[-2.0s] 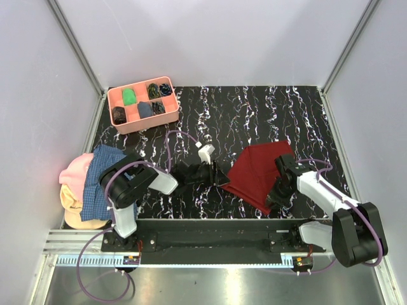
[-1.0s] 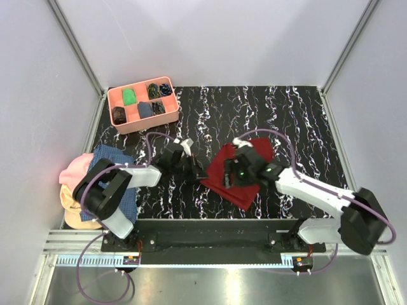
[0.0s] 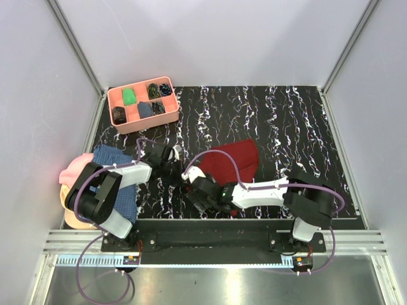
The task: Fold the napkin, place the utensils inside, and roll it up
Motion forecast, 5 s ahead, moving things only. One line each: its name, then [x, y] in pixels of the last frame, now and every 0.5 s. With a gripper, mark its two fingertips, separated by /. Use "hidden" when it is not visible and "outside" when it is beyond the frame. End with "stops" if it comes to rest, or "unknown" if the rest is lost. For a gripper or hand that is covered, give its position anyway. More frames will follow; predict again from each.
dark red cloth napkin: [226, 174] [225, 176] [219, 181] [216, 185] [217, 184] [219, 183] stops
robot's left gripper: [193, 184]/[193, 184] [191, 184]/[191, 184] [176, 183]/[186, 179] [169, 175]/[179, 173] [181, 180]/[191, 183] [185, 186]/[195, 190] [187, 190]/[193, 192] [188, 189]/[188, 189] stops
robot's right gripper: [199, 202]/[210, 190] [202, 196]/[204, 194] [197, 202]/[197, 202] [199, 204]/[199, 204] [199, 199]/[199, 199] [200, 197]/[200, 197] [200, 196]/[200, 196] [200, 193]/[201, 194] [207, 186]/[216, 183] [201, 203]/[211, 192] [201, 210]/[210, 199]

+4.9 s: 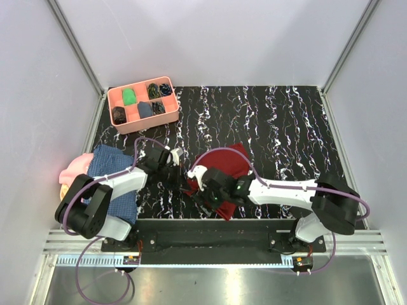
dark red cloth napkin: [219, 180] [219, 180] [216, 185] [215, 187] [217, 185] stops
robot's left gripper: [190, 189]/[190, 189] [191, 189]/[191, 189] [185, 184]/[192, 183] [176, 184]/[188, 183] [179, 190]/[192, 190] [180, 188]/[192, 188] [185, 188]/[190, 188] [188, 188]/[188, 188] stops
robot's right gripper: [200, 209]/[209, 198] [205, 204]/[211, 198] [205, 210]/[205, 210] [207, 209]/[207, 209] [207, 207]/[207, 207] [207, 207]/[207, 207] [207, 207]/[207, 207] [207, 205]/[208, 206] [210, 189]/[216, 187] [215, 217]/[222, 214] [222, 213]/[230, 211]

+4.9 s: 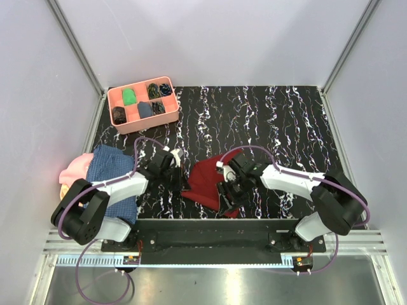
dark red cloth napkin: [216, 182] [216, 182] [219, 182] [223, 182] [222, 187] [223, 193] [225, 195] [224, 193] [224, 189] [224, 186] [223, 183]
robot's left gripper: [190, 188]/[190, 188] [190, 189]/[190, 189] [192, 188]/[192, 188] [193, 188]/[193, 188] [192, 187]/[192, 187] [173, 182]/[184, 181] [180, 179]/[191, 180] [189, 182]/[199, 183] [197, 186]/[197, 186] stops
robot's right gripper: [220, 214]/[228, 211] [222, 213]/[230, 211] [204, 200]/[211, 192] [200, 205]/[207, 196] [203, 202]/[205, 199] [201, 205]/[202, 204] [204, 206]/[204, 206] [204, 206]/[204, 206] [204, 206]/[204, 206] [204, 200]/[212, 196] [206, 200]/[215, 189]

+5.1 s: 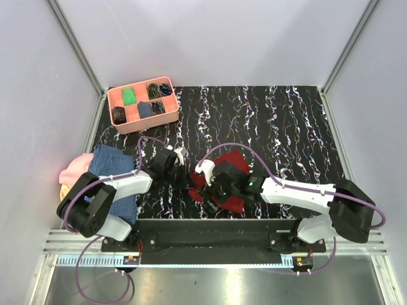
dark red cloth napkin: [223, 182] [222, 182] [220, 185] [217, 191] [215, 195] [214, 195] [214, 191] [213, 187] [213, 185] [211, 186] [208, 189]
robot's left gripper: [194, 186]/[194, 186] [194, 187]/[194, 187] [193, 186]/[193, 186] [176, 177]/[185, 176] [177, 187]/[190, 185] [183, 188]/[192, 187] [188, 189]/[188, 189] [186, 187]/[186, 187] [186, 185]/[186, 185] [186, 185]/[186, 185] [181, 183]/[186, 181]
robot's right gripper: [205, 204]/[213, 192] [205, 207]/[213, 195] [205, 202]/[209, 197] [202, 204]/[204, 203] [200, 207]/[201, 206] [199, 207]/[200, 206] [198, 207]/[201, 206] [206, 192]/[215, 182] [201, 206]/[208, 191] [203, 206]/[208, 197] [200, 205]/[201, 203]

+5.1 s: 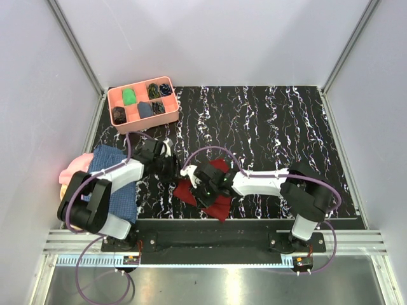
robot's left gripper: [177, 180]/[186, 178] [169, 178]/[182, 176] [173, 184]/[184, 181] [180, 183]/[183, 182] [182, 183]/[182, 183] [183, 183]/[183, 183] [183, 183]/[183, 183] [182, 183]/[182, 183] [168, 178]/[181, 174] [168, 178]/[179, 175] [178, 176]/[186, 174]
robot's right gripper: [199, 206]/[201, 204] [199, 205]/[200, 204] [199, 205]/[200, 204] [199, 204]/[200, 204] [198, 197]/[203, 196] [191, 201]/[198, 189] [194, 204]/[200, 191] [193, 202]/[197, 195] [193, 200]/[195, 198] [195, 199]/[196, 198] [196, 198]/[197, 197]

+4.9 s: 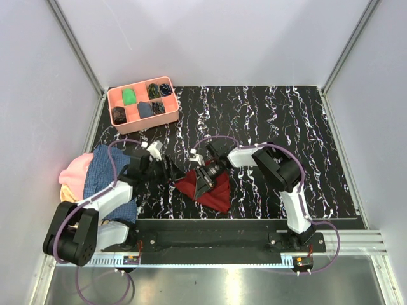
robot's left gripper: [175, 177]/[185, 174] [182, 180]/[187, 179] [182, 183]/[182, 183] [179, 185]/[179, 185] [178, 184]/[178, 184] [177, 183]/[177, 183] [174, 178]/[179, 175] [169, 181]/[179, 178] [171, 180]/[183, 176] [177, 175]/[189, 171] [186, 173]/[186, 173]
robot's right gripper: [196, 198]/[197, 198] [196, 197]/[197, 197] [196, 195]/[201, 195] [200, 183]/[208, 176] [203, 205]/[211, 195] [201, 202]/[208, 194] [201, 201]/[203, 200] [202, 199]/[204, 199] stops

